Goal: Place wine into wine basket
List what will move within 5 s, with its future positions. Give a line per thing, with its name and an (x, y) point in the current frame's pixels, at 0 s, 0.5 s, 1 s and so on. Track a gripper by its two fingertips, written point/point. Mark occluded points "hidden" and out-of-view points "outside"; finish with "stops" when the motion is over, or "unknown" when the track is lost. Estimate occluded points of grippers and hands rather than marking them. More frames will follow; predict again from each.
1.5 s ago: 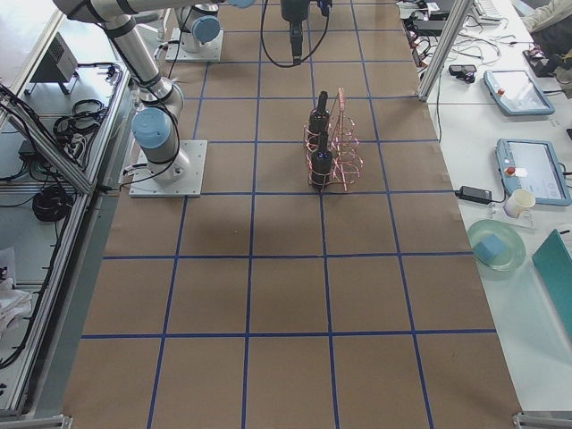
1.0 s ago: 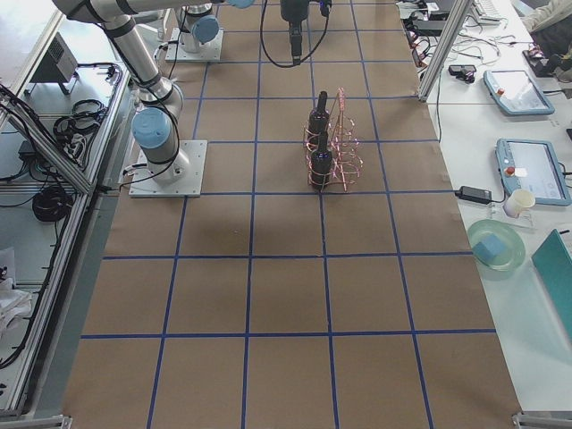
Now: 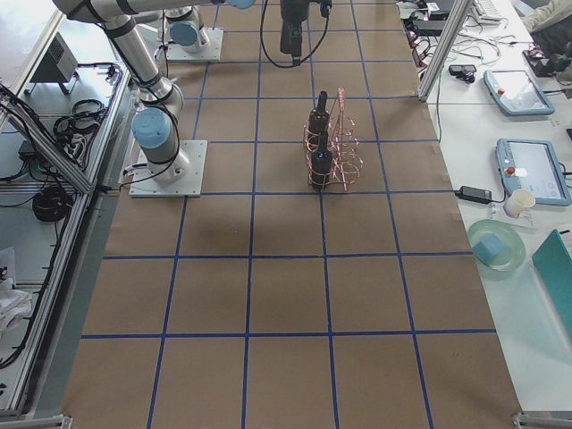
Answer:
dark wine bottle: (289, 30) (299, 38) (301, 41) (302, 43) stops
robot's left gripper: (294, 2)/(295, 6) (302, 9)/(303, 13) (305, 13)/(306, 18) (308, 18)/(309, 22) (306, 16)/(308, 25) outside/(302, 6) outside outside outside outside outside
robot's right gripper: (296, 49)/(296, 67) (296, 49)/(296, 68) (296, 50)/(296, 68) (295, 50)/(296, 68) (295, 50)/(296, 68) (295, 48)/(295, 67) (291, 34)/(289, 51) (290, 11)/(286, 26) (293, 10)/(290, 25) (295, 10)/(293, 24) (301, 11)/(301, 25)

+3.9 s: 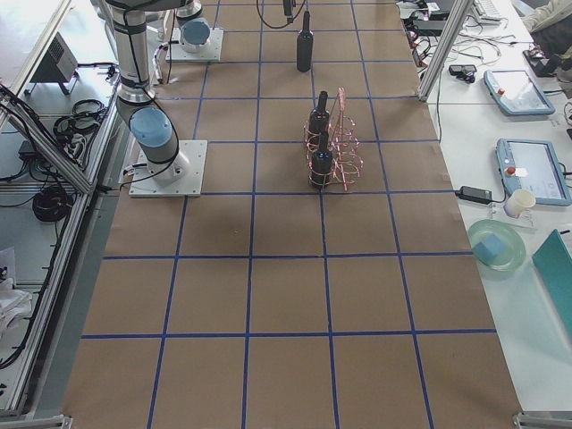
dark wine bottle: (304, 46) (304, 46) (304, 46) (304, 46) (304, 46) (304, 45) (304, 45) (305, 43) (308, 44) (308, 53) (302, 65)
robot's right gripper: (293, 10)/(290, 25) (294, 10)/(291, 24) (300, 10)/(299, 24) (302, 16)/(304, 30) (303, 17)/(305, 30) (304, 22)/(305, 29) (305, 22)/(306, 27) (305, 21)/(306, 26) (311, 16)/(312, 22) (308, 24)/(309, 29) (294, 30)/(295, 35)

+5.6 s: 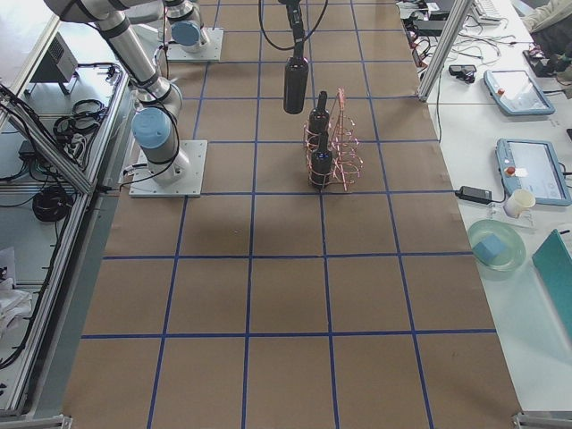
dark wine bottle: (296, 78) (305, 94) (315, 111) (321, 120) (323, 122) stops
robot's right gripper: (299, 52)/(301, 58) (303, 70)/(305, 77) (310, 79)/(312, 86) (326, 86)/(328, 93) (327, 88)/(329, 96) (328, 92)/(329, 99) (327, 90)/(328, 98) (328, 92)/(330, 100) stops

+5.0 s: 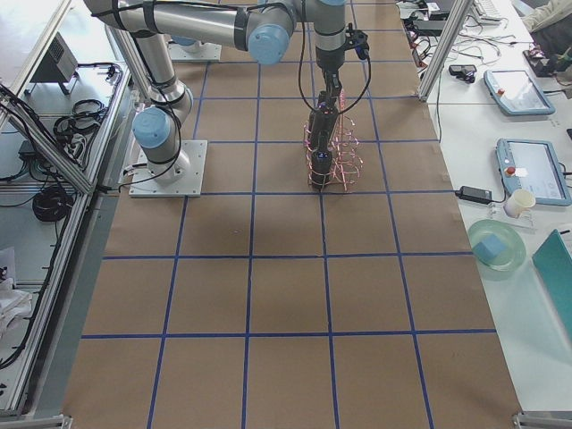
dark wine bottle: (324, 125) (325, 130) (324, 133) (324, 136) stops
robot's right gripper: (329, 96)/(332, 103) (331, 103)/(334, 110) (333, 111)/(335, 118) (331, 115)/(333, 122) (330, 118)/(332, 125) (329, 120)/(332, 127) (332, 112)/(335, 125) (326, 79)/(329, 100) (306, 45)/(305, 65) (303, 33)/(301, 52) (309, 31)/(308, 48)

